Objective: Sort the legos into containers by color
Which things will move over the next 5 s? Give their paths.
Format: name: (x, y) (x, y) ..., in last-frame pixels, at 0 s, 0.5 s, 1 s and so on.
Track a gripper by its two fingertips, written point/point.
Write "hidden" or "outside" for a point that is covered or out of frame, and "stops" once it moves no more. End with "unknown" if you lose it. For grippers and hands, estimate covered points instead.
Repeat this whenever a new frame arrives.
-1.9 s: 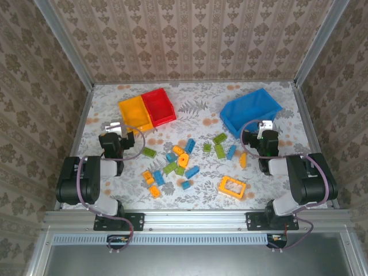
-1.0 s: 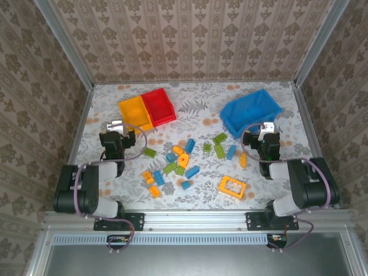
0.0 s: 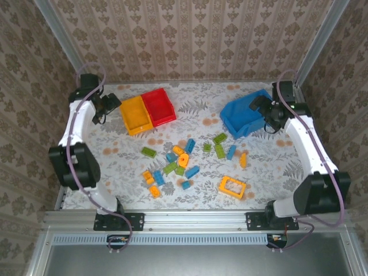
yellow bin: (136, 115) (136, 115) (139, 115) (143, 115) (156, 117) (160, 118) stops
red bin: (159, 108) (159, 108) (162, 108) (167, 109) (181, 114) (185, 117) stops
large blue bin: (250, 113) (250, 113) (243, 112) (236, 111) (222, 110) (217, 110) stops
robot's left gripper: (101, 117)/(116, 106) (115, 121)/(127, 111) (120, 122)/(128, 116) (128, 119)/(129, 119) (144, 119)/(145, 119) (146, 120)/(150, 120) (136, 116)/(148, 114) (173, 156)/(184, 161) (176, 157)/(186, 161) (176, 155)/(186, 159) (175, 153)/(185, 157)
robot's right gripper: (255, 107)/(270, 121) (253, 118)/(263, 127) (256, 121)/(258, 123) (251, 115)/(253, 116) (235, 110)/(238, 111) (225, 110)/(232, 111) (235, 118)/(245, 120) (234, 180)/(244, 180) (232, 186)/(245, 184) (233, 178)/(243, 177) (229, 179)/(241, 179)

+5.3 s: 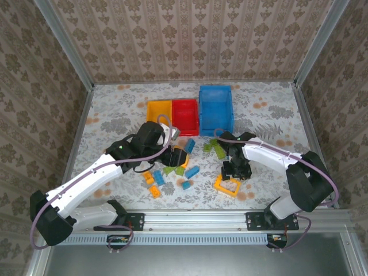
orange lego window frame: (228, 185) (228, 186) (226, 176) (224, 167) (218, 118) (211, 101) (212, 107) stops
robot's left gripper: (175, 153)/(186, 157) (176, 153)/(187, 157) (181, 157)/(190, 160) (180, 157)/(189, 161) (176, 130)/(187, 133) (186, 104)/(199, 106) (197, 110)/(210, 115) (191, 114)/(204, 118) (153, 130)/(166, 129) (149, 137)/(162, 135) (136, 152)/(147, 143)
robot's right gripper: (227, 180)/(240, 179) (227, 181)/(239, 178) (227, 180)/(234, 178) (230, 175)/(231, 175) (225, 109)/(226, 110) (219, 98)/(220, 98) (217, 107)/(218, 107) (212, 104)/(219, 104) (209, 89)/(220, 89) (228, 124)/(243, 122) (201, 162)/(214, 155)

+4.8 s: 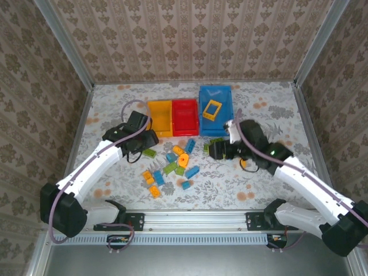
long green lego brick: (149, 152) (149, 152) (149, 153) (152, 147) (156, 138) (160, 129) hidden hidden hidden hidden (162, 125)
robot's left gripper: (141, 145)/(153, 139) (140, 157)/(150, 146) (146, 155)/(151, 148) (150, 143)/(154, 140) (156, 119)/(162, 117) (156, 123)/(166, 119) (163, 130)/(175, 129) (172, 146)/(184, 149) (176, 142)/(187, 146) (175, 142)/(187, 146) (152, 137)/(165, 136)
robot's right gripper: (209, 149)/(222, 146) (197, 156)/(209, 147) (194, 157)/(205, 147) (192, 152)/(204, 143) (192, 145)/(206, 138) (203, 148)/(217, 142) (211, 155)/(224, 154) (225, 147)/(236, 152) (227, 150)/(237, 155) (229, 152)/(233, 154) (192, 141)/(197, 141)

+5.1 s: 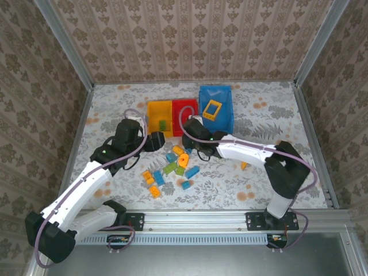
long green lego brick: (170, 168) (170, 168) (170, 168) (170, 168) hidden hidden hidden hidden (156, 122) stops
robot's left gripper: (149, 138)/(162, 137) (147, 143)/(160, 141) (147, 146)/(159, 144) (154, 161)/(166, 164) (160, 165)/(171, 173) (163, 166)/(173, 173) (166, 168)/(172, 172) (162, 156)/(168, 159) (152, 123)/(158, 123) (152, 126)/(161, 126) (155, 124)/(165, 123)
robot's right gripper: (186, 138)/(191, 138) (179, 126)/(184, 126) (176, 124)/(184, 124) (180, 131)/(189, 129) (192, 151)/(202, 146) (193, 154)/(203, 148) (193, 154)/(204, 149) (194, 152)/(205, 147) (188, 132)/(199, 129) (191, 130)/(202, 128) (197, 131)/(209, 130)

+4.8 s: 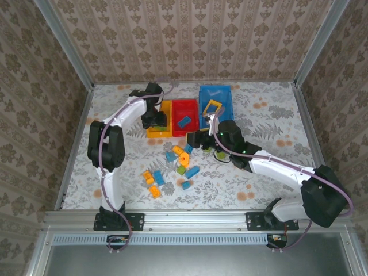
curved orange lego brick: hidden (245, 163) (245, 163) (235, 156) (219, 139) hidden hidden (216, 123) stops
robot's left gripper: (153, 126)/(163, 126) (167, 126)/(180, 128) (186, 139)/(198, 145) (188, 140)/(199, 146) (183, 134)/(194, 139) (202, 129)/(214, 136) (201, 131)/(213, 139) (163, 140)/(175, 141) (162, 155)/(175, 153) (165, 158)/(176, 156) (166, 157)/(172, 157)
robot's right gripper: (187, 134)/(197, 131) (233, 138)/(245, 143) (244, 155)/(255, 162) (244, 157)/(246, 159) (216, 131)/(219, 132) (212, 119)/(215, 120) (207, 119)/(215, 123) (199, 123)/(210, 123) (192, 148)/(203, 144) stops

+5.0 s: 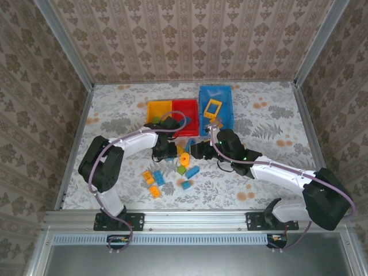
small rounded blue lego: (169, 157) hidden hidden hidden (190, 124) stops
robot's left gripper: (166, 157)/(171, 157) (160, 151)/(165, 151) (177, 124)/(182, 123) (183, 125)/(190, 124) (180, 124)/(190, 123) (155, 139)/(168, 139) (146, 154)/(159, 156) (145, 156)/(157, 158) (165, 146)/(177, 150) (201, 138)/(213, 147) (199, 139)/(210, 148)
robot's right gripper: (191, 146)/(201, 143) (191, 147)/(201, 144) (195, 137)/(207, 135) (198, 133)/(210, 132) (201, 134)/(213, 132) (179, 156)/(193, 152) (176, 161)/(191, 160) (183, 158)/(189, 157) (208, 128)/(215, 129) (205, 120)/(212, 122) (204, 116)/(216, 118)

